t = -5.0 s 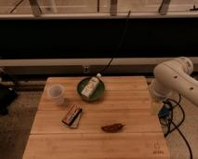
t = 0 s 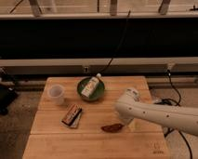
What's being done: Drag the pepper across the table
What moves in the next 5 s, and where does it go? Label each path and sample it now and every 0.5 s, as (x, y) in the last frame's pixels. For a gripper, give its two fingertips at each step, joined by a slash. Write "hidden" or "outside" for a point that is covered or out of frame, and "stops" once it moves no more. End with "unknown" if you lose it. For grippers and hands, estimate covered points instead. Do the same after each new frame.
dark red chili pepper: (113, 128) (113, 128) (113, 128) (113, 128) (113, 128) (113, 128) (113, 128) (112, 131) (111, 135) (111, 134) (112, 133)
robot's right gripper: (131, 131)/(116, 115) (132, 132)/(116, 116) (132, 132)/(116, 118) (133, 132)/(116, 119) (134, 132)/(116, 120) (132, 134)/(114, 121) (131, 136)/(113, 123) (124, 132)/(116, 126) (121, 128)/(120, 127) (121, 125)/(120, 124) (121, 120)/(120, 119)

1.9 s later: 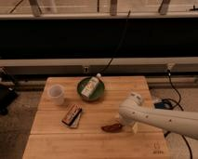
dark red chili pepper: (113, 128) (113, 128) (113, 128) (113, 130) (111, 135) stops
robot's right gripper: (134, 132)/(116, 120) (133, 133)/(115, 120) (131, 136)/(113, 123) (126, 133)/(115, 126) (121, 128)/(120, 127) (121, 126)/(120, 125) (121, 121)/(120, 120) (123, 118)/(120, 116) (128, 127)/(114, 117) (128, 133)/(108, 121) (125, 136)/(106, 124)

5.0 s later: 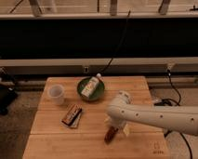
dark red chili pepper: (111, 134) (113, 134) (115, 134) (117, 128) (118, 122) (118, 118) (118, 113) (120, 110) (122, 107) (123, 105) (125, 103)
robot's right gripper: (125, 136)/(106, 124) (121, 134)/(110, 128) (118, 129)/(117, 128) (120, 123)/(119, 122) (120, 117)/(119, 117) (120, 113)/(119, 112) (120, 110)/(119, 109) (122, 106)/(121, 106) (124, 104)/(123, 103) (126, 102)/(125, 101) (128, 101)/(126, 99)

